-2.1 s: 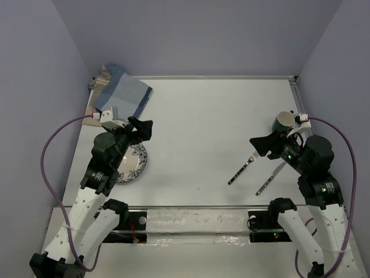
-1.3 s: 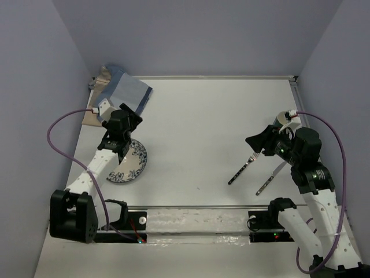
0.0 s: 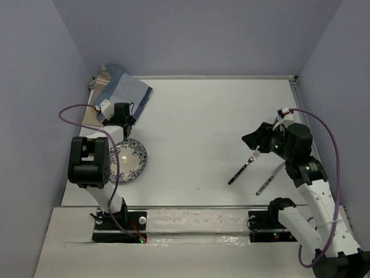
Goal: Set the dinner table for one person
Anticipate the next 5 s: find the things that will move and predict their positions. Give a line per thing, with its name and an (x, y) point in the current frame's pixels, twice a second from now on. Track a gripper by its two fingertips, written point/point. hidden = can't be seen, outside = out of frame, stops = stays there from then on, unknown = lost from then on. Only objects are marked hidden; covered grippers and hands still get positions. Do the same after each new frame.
blue and tan plaid placemat: (117, 95) (117, 95) (122, 97) (130, 102) (139, 106) (158, 110) (168, 113) (175, 115) (175, 115) (174, 115) (171, 114)
robot's left gripper: (119, 128)/(127, 120) (122, 128)/(128, 121) (122, 126)/(128, 120) (128, 118)/(128, 118) (181, 112)/(181, 112) (213, 125)/(223, 125) (139, 125)/(146, 120) (123, 140)/(127, 133) (125, 138)/(128, 133) (126, 134)/(126, 134) (126, 124)/(126, 124)
robot's right gripper: (242, 137)/(250, 138) (242, 137)/(250, 138) (242, 137)/(249, 138) (241, 136)/(249, 137) (235, 135)/(243, 136) (237, 130)/(246, 133) (223, 135)/(233, 137) (218, 135)/(227, 136) (218, 134)/(228, 136) (218, 134)/(229, 136) (217, 128)/(228, 130)

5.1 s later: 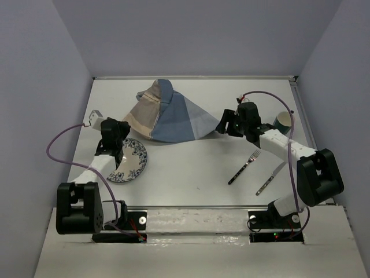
blue and tan plaid placemat: (171, 114) (167, 114) (166, 115) (167, 116) (168, 116) (174, 117) (197, 117) (205, 96) (199, 71) (194, 112) (194, 117)
robot's left gripper: (125, 122)/(125, 122) (124, 114)/(124, 114) (125, 114)/(125, 114) (128, 110)/(128, 110) (128, 111)/(128, 111) (126, 110)/(126, 110) (129, 76)/(129, 76) (136, 55)/(136, 55) (133, 51)/(133, 51) (142, 130)/(142, 130) (140, 136)/(140, 136)
robot's right gripper: (216, 128)/(227, 130) (207, 133)/(215, 139) (204, 133)/(210, 140) (209, 134)/(214, 138) (213, 131)/(216, 134) (218, 127)/(218, 127) (258, 86)/(258, 86) (270, 61)/(270, 61) (269, 51)/(269, 51) (245, 136)/(245, 136) (244, 147)/(244, 147)

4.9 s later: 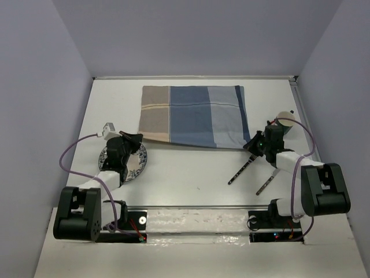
blue floral plate: (123, 160) (123, 160) (123, 160) (123, 160) (123, 160) (121, 160) (116, 163) (124, 153) (150, 123) (174, 118) (183, 120)
robot's left gripper: (140, 134)/(140, 134) (140, 142)/(140, 142) (135, 141)/(140, 135) (126, 118)/(133, 113) (114, 100)/(132, 97) (123, 107)/(142, 106) (121, 107)/(141, 108) (106, 109)/(128, 107) (110, 110)/(131, 108) (119, 110)/(140, 108) (121, 109)/(141, 108)
robot's right gripper: (244, 146)/(244, 146) (246, 147)/(246, 147) (245, 150)/(245, 151) (234, 153)/(237, 154) (166, 149)/(173, 150) (142, 159)/(149, 161) (135, 166)/(135, 166) (133, 164)/(133, 164) (178, 120)/(178, 120) (201, 123)/(201, 123) (199, 127)/(199, 127)

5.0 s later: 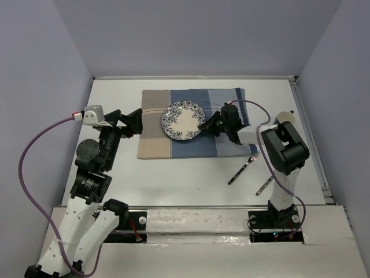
dark green mug: (283, 123) (283, 123) (283, 123) (283, 123) (283, 123) (283, 123) (283, 123) (283, 123) (284, 123) (261, 106) (234, 89)
robot's left gripper: (121, 109)/(141, 108) (121, 109)/(141, 108) (121, 109)/(141, 108) (118, 110)/(138, 110) (119, 111)/(139, 112) (121, 113)/(141, 116) (127, 114)/(146, 120) stops
robot's right gripper: (199, 127)/(199, 127) (201, 128)/(201, 128) (198, 122)/(205, 129) (210, 128)/(222, 135) (233, 117)/(248, 123) (279, 98)/(294, 106) (283, 106)/(295, 112) (276, 116)/(281, 119) (281, 116)/(281, 116) (242, 78)/(242, 78) (230, 85)/(230, 85)

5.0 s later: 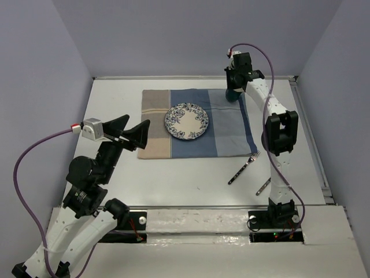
black-handled fork: (244, 167) (244, 167) (244, 167) (244, 167) (244, 167) (244, 165) (232, 143) hidden hidden (157, 122) (157, 121)
robot's left gripper: (129, 114)/(149, 119) (130, 114)/(150, 119) (141, 113)/(160, 118) (206, 154)/(221, 162) (233, 165)/(246, 178) (239, 172)/(239, 172) (230, 156)/(230, 156) (161, 122)/(161, 122) (156, 128)/(156, 128) stops
robot's right gripper: (230, 85)/(230, 85) (228, 89)/(228, 89) (228, 83)/(242, 83) (268, 104)/(279, 106) (276, 116)/(286, 118) (274, 119)/(284, 120) (272, 118)/(282, 119) (258, 127)/(267, 128) (251, 133)/(259, 134) stops

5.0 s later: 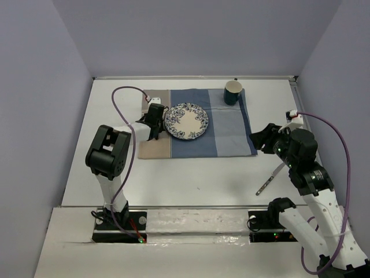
table knife: (272, 177) (272, 177) (272, 177) (272, 177) (272, 177) (270, 174) (269, 169) (267, 158) (252, 140) (224, 124) (216, 117)
robot's left gripper: (157, 126)/(158, 126) (149, 126)/(164, 125) (150, 98)/(169, 96) (154, 122)/(171, 130) (143, 127)/(162, 135) (144, 127)/(163, 135) (145, 127)/(164, 135) (147, 128)/(167, 135) (145, 127)/(166, 133) (143, 125)/(164, 130) (143, 126)/(164, 130)
robot's right gripper: (249, 134)/(258, 135) (249, 134)/(258, 135) (254, 147)/(263, 151) (261, 163)/(270, 172) (268, 168)/(278, 181) (267, 171)/(269, 174) (268, 171)/(269, 172) (278, 151)/(279, 152) (245, 135)/(246, 135) (219, 121)/(220, 121) (216, 117)/(217, 117)

